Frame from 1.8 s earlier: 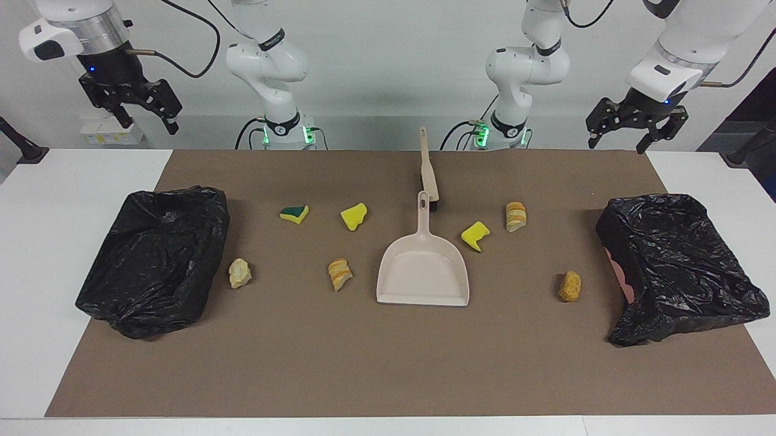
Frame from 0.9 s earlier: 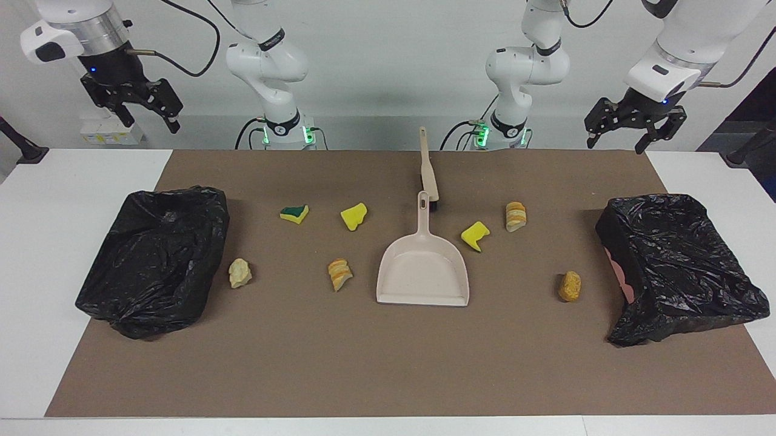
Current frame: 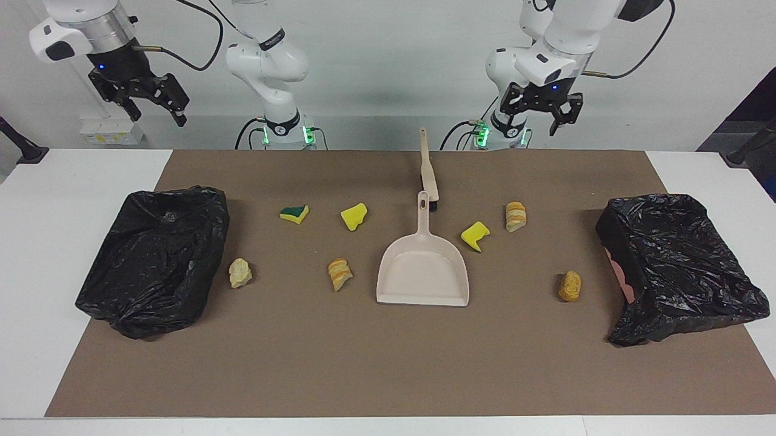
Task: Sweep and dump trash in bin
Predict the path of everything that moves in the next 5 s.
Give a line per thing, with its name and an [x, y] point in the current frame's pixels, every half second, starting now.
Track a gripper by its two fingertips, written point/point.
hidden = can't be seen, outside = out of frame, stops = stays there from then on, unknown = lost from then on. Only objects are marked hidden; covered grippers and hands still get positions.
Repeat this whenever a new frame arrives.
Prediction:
beige hand brush: [428, 172] [428, 172] [428, 172] [428, 172] [428, 175] [477, 195] [530, 224] [572, 250] [596, 274] [604, 281] [589, 275]
robot's left gripper: [474, 124]/[511, 130] [428, 139]/[459, 145] [411, 141]/[439, 144] [415, 143]/[431, 145] [421, 148]/[430, 149] [472, 160]/[482, 160] [527, 186]/[538, 187] [578, 213]/[589, 216] [595, 234]/[606, 235] [598, 237]/[608, 239] [573, 229]/[583, 230]
robot's right gripper: [139, 115]/[181, 120] [146, 117]/[190, 121] [205, 164]/[250, 162] [295, 214]/[337, 211] [339, 224]/[378, 219] [340, 217]/[378, 212] [385, 215]/[420, 211] [405, 220]/[436, 218] [411, 218]/[422, 218] [398, 208]/[409, 207] [391, 208]/[400, 203]

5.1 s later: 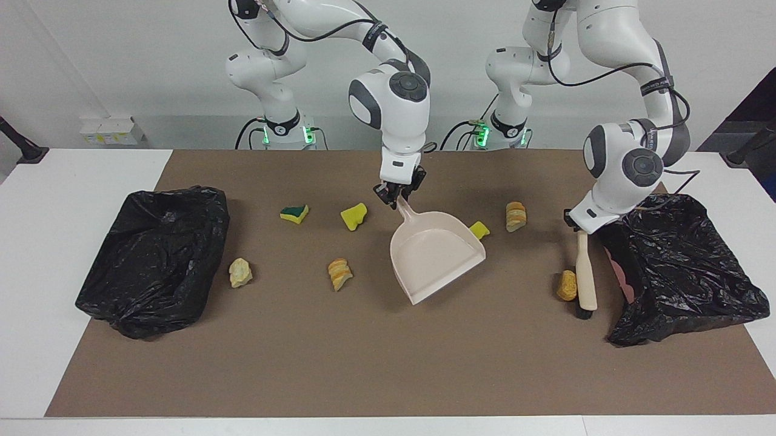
beige dustpan: [433, 248] [408, 239] [391, 230] [384, 225] [395, 227] [396, 230] [398, 233] [406, 232] [415, 225] stops
beige hand brush: [584, 272] [528, 256] [536, 250] [543, 248] [526, 244] [491, 236] [449, 225] [478, 214] [528, 208] [541, 206] [518, 218]
yellow sponge piece: [475, 235] [475, 235] [475, 235] [475, 235] [475, 235] [463, 230] [436, 219] [426, 209] [432, 202] stops
golden brown nugget: [567, 285] [510, 268] [509, 268] [509, 268] [509, 268] [473, 259] [427, 245] [417, 233] [425, 227] stops
striped croissant piece: [515, 216] [515, 216] [515, 216] [515, 216] [515, 216] [515, 216] [515, 216] [515, 216] [515, 216] [512, 218] [500, 227]
robot's left gripper: [565, 227]/[575, 229] [531, 214]/[540, 217] [535, 204]/[545, 205] [535, 207]/[544, 207] [517, 205]/[526, 205] [475, 199]/[484, 201] [440, 185]/[449, 188] [469, 178]/[479, 178] [503, 170]/[512, 167] [513, 168]/[521, 164] [486, 192]/[494, 189]
robot's right gripper: [385, 210]/[393, 204] [358, 220]/[361, 211] [338, 221]/[339, 212] [348, 222]/[348, 213] [349, 223]/[350, 214] [351, 226]/[352, 217] [352, 230]/[353, 221] [355, 229]/[356, 220] [372, 221]/[372, 212] stops

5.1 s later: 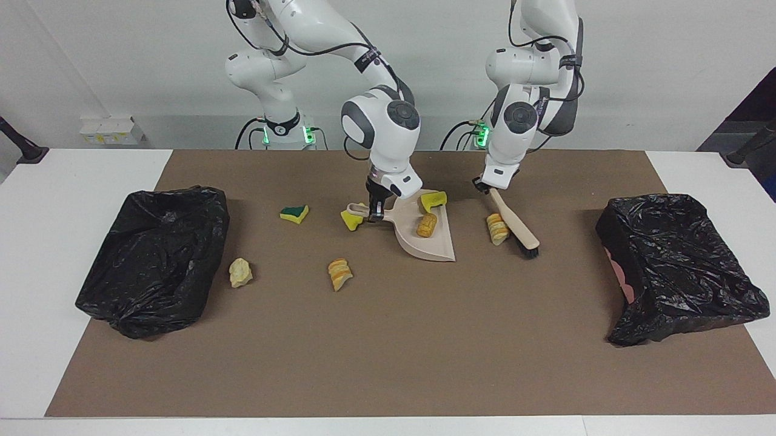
beige dustpan: [417, 224] [413, 229] [392, 235] [384, 240] [386, 243] [334, 242] [255, 241] [194, 238] [133, 231] [82, 227] [88, 216]
beige hand brush: [513, 220] [477, 226] [441, 217] [416, 217] [443, 212] [442, 200] [417, 176] [410, 167] stops
yellow sponge piece: [433, 200] [430, 206] [414, 212] [397, 218] [402, 222] [355, 216] [280, 215] [222, 211] [172, 211] [155, 231] [137, 237]
golden brown nugget: [427, 225] [423, 230] [404, 237] [392, 243] [393, 247] [343, 245] [263, 244] [199, 241] [151, 238] [149, 261] [125, 258]
striped croissant piece: [497, 229] [461, 239] [426, 237] [409, 241] [411, 243] [364, 239] [287, 238] [225, 237] [177, 238] [178, 265] [178, 265]
robot's left gripper: [478, 196]/[486, 193] [448, 193]/[456, 192] [430, 187]/[438, 186] [404, 181]/[413, 181] [428, 174]/[437, 173] [435, 166]/[444, 165] [411, 143]/[419, 143] [401, 139]/[409, 139] [401, 140]/[408, 140] [391, 138]/[417, 139] [433, 165]/[465, 169]
robot's right gripper: [371, 223]/[371, 215] [360, 231]/[360, 222] [344, 232]/[346, 223] [338, 235]/[340, 226] [334, 240]/[336, 231] [283, 238]/[286, 227] [199, 239]/[203, 228] [85, 217]/[93, 206] [27, 200]/[38, 190] [4, 177]/[17, 168] [7, 166]/[20, 157]

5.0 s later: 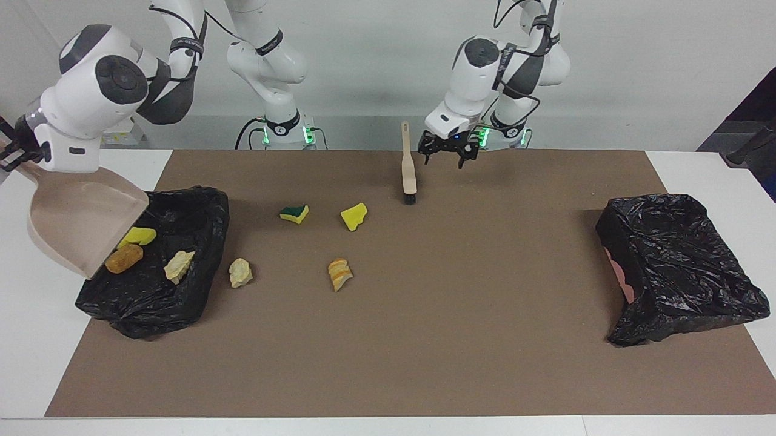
beige dustpan: [81, 216] [160, 224] [216, 240] [273, 248] [372, 268] [404, 296] stops
robot's left gripper: [425, 162]/[456, 166] [502, 184]/[539, 188] [562, 160]/[605, 167] [592, 156]/[637, 163] [594, 156]/[638, 163] [592, 158]/[637, 165] [594, 157]/[640, 163] [592, 157]/[638, 163] [569, 175]/[616, 182] [502, 215]/[543, 223] [431, 241]/[469, 248]
robot's right gripper: [0, 165]/[13, 156] [85, 191]/[96, 182] [162, 199]/[175, 191] [273, 202]/[285, 198] [364, 219]/[375, 218] [401, 247]/[413, 247] [391, 243]/[425, 244] [392, 215]/[427, 214] [389, 176]/[421, 174] [386, 162]/[416, 160] [393, 147]/[421, 146]

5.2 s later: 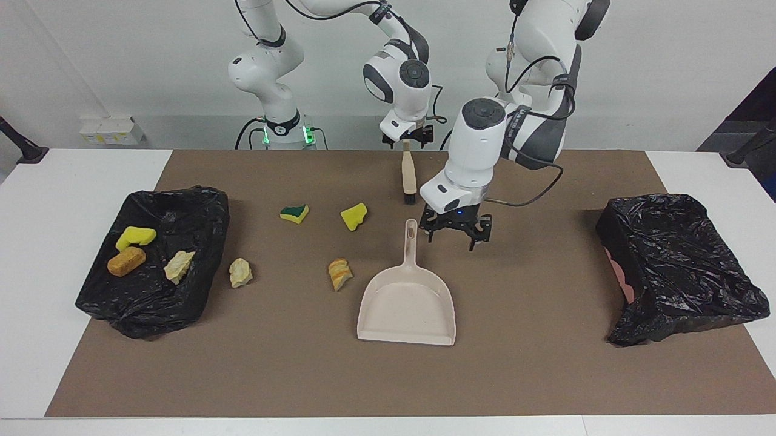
beige dustpan: [406, 299] [406, 299] [411, 298] [418, 292] [425, 282] [428, 256] [428, 252] [428, 251] [431, 249] stops
beige hand brush: [409, 166] [407, 167] [405, 170] [393, 168] [373, 164] [342, 178] [281, 203] [238, 234] [255, 245] [297, 244] [309, 234]
pale bread chunk: [240, 272] [240, 272] [240, 272] [240, 272] [240, 272] [240, 272] [240, 272] [240, 272] [267, 270] [311, 264] [334, 257]
robot's left gripper: [415, 243]/[451, 250] [394, 252]/[424, 256] [410, 259]/[421, 261] [445, 250]/[456, 254] [454, 245]/[462, 252] [462, 241]/[466, 250] [462, 231]/[467, 243] [464, 227]/[471, 243] [476, 227]/[480, 236] stops
robot's right gripper: [394, 142]/[420, 141] [397, 142]/[413, 142] [401, 149]/[408, 149] [395, 139]/[403, 139] [368, 135]/[376, 136] [323, 160]/[332, 162] [267, 179]/[275, 182] [235, 205]/[244, 207] [242, 215]/[251, 216] [289, 212]/[297, 210] [295, 195]/[304, 193]

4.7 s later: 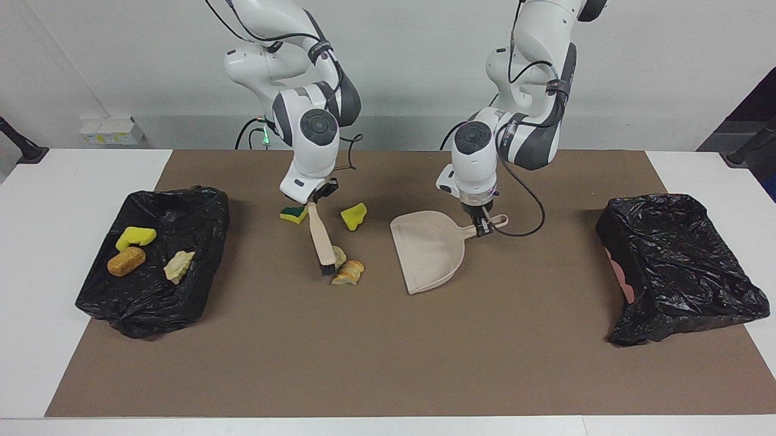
beige hand brush: [320, 235] [303, 234] [272, 238] [267, 250] [283, 251] [331, 246] [347, 243] [371, 236] [379, 214] [334, 208] [281, 206]
pale bread chunk: [335, 257] [333, 258] [331, 259] [331, 259] [331, 259] [346, 258] [356, 257] [383, 252] [395, 248] stops
striped croissant piece: [348, 272] [349, 272] [349, 272] [349, 272] [349, 272] [362, 270] [372, 267] [395, 268] stops
robot's right gripper: [306, 202]/[314, 200] [285, 197]/[295, 196] [257, 205]/[267, 204] [259, 217]/[268, 216] [294, 216]/[303, 214] [323, 219]/[332, 217] [336, 215]/[344, 213] [379, 202]/[387, 200] [387, 181]/[395, 179] [328, 180]/[336, 183] [292, 168]/[299, 173]

